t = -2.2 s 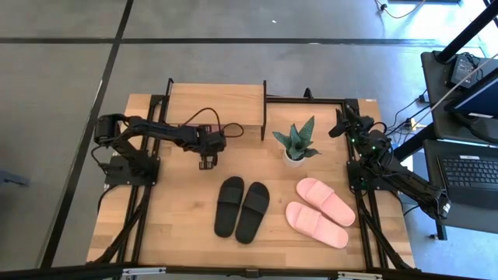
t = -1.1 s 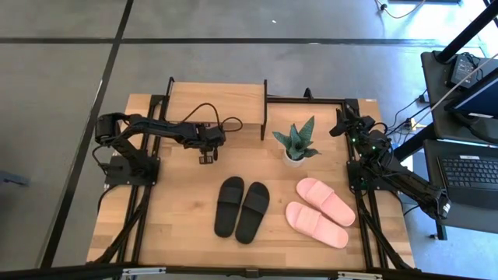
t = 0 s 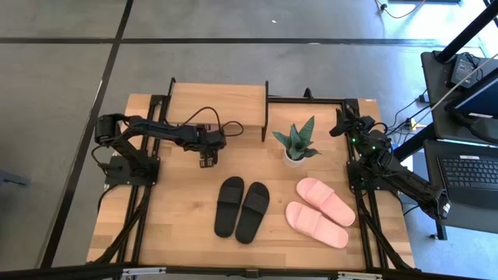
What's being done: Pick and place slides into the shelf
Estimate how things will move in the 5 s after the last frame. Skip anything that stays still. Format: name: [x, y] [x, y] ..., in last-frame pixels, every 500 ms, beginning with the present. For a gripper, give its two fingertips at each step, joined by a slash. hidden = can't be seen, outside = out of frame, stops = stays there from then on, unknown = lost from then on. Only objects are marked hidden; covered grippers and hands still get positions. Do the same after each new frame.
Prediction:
robot's left gripper: [212, 143]/[212, 151] [213, 146]/[214, 154] [210, 142]/[211, 150] [207, 141]/[208, 149] [211, 146]/[211, 154] [219, 156]/[219, 164] [218, 159]/[219, 167] [216, 166]/[222, 171] [217, 157]/[224, 158] [213, 152]/[221, 153] [207, 155]/[215, 155]

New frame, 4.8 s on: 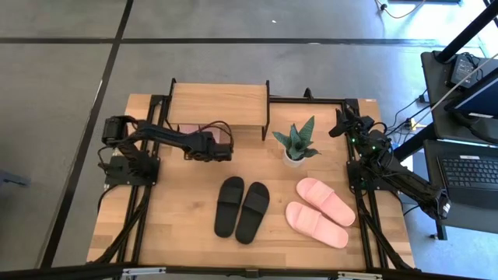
robot's left gripper: [207, 154]/[215, 154] [205, 152]/[213, 151] [203, 149]/[211, 149] [203, 149]/[211, 148] [203, 148]/[211, 147] [202, 148]/[210, 146] [201, 149]/[209, 147] [201, 150]/[209, 149] stops

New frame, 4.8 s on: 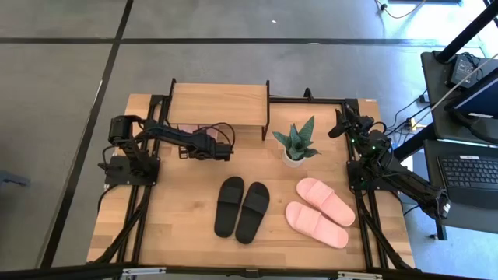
black slide: [229, 206] [229, 206] [229, 206] [229, 206] [229, 206] [229, 206] [229, 206] [229, 205] [229, 201] [223, 184] [211, 154]
robot's left gripper: [199, 150]/[207, 149] [198, 151]/[206, 152] [202, 141]/[210, 146] [223, 154]/[227, 162] [232, 199]/[232, 209] [235, 200]/[235, 210] [235, 194]/[234, 203] [235, 191]/[235, 200] [231, 187]/[231, 195] [225, 184]/[225, 186] [215, 169]/[216, 170]

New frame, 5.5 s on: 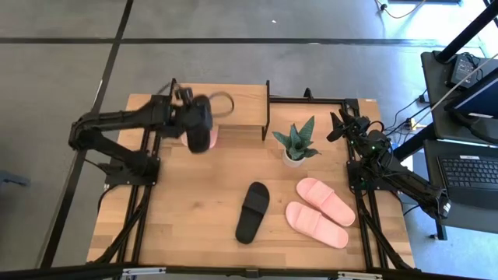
black slide: [199, 123] [191, 106] [190, 105] [188, 103] [186, 103] [183, 103] stops
robot's left gripper: [199, 109]/[199, 109] [193, 91]/[193, 91] [194, 92]/[194, 92] [191, 90]/[191, 90] [190, 91]/[190, 91] [186, 90]/[186, 91] [184, 92]/[184, 94] [185, 93]/[185, 95] [184, 90]/[185, 96] [184, 87]/[185, 96] [182, 92]/[184, 100]

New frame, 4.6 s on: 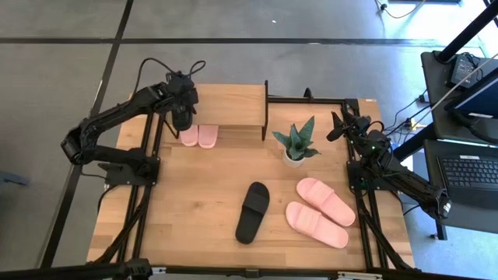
black slide: [253, 212] [253, 212] [253, 212] [253, 212] [253, 212] [253, 212] [253, 212] [253, 212] [253, 212] [253, 212] [243, 214]
robot's left gripper: [184, 90]/[185, 99] [182, 92]/[184, 100] [180, 97]/[182, 106] [210, 119]/[212, 127] [228, 160]/[227, 169] [247, 195]/[244, 203] [258, 204]/[254, 217] [260, 197]/[256, 212] [259, 198]/[256, 211] [259, 198]/[257, 207] [254, 202]/[254, 203]

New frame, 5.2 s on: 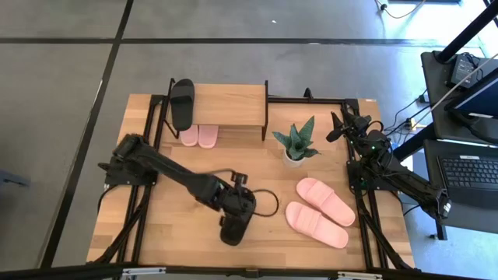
black slide: [238, 215] [227, 142] [218, 111] [215, 108] [211, 108] [209, 103] [208, 103] stops
robot's left gripper: [246, 200]/[246, 201] [224, 128]/[224, 128] [214, 98]/[214, 98] [215, 95]/[215, 95] [211, 95]/[211, 96] [211, 89]/[211, 89] [209, 91]/[209, 91] [208, 94]/[208, 94] [205, 90]/[205, 90] stops

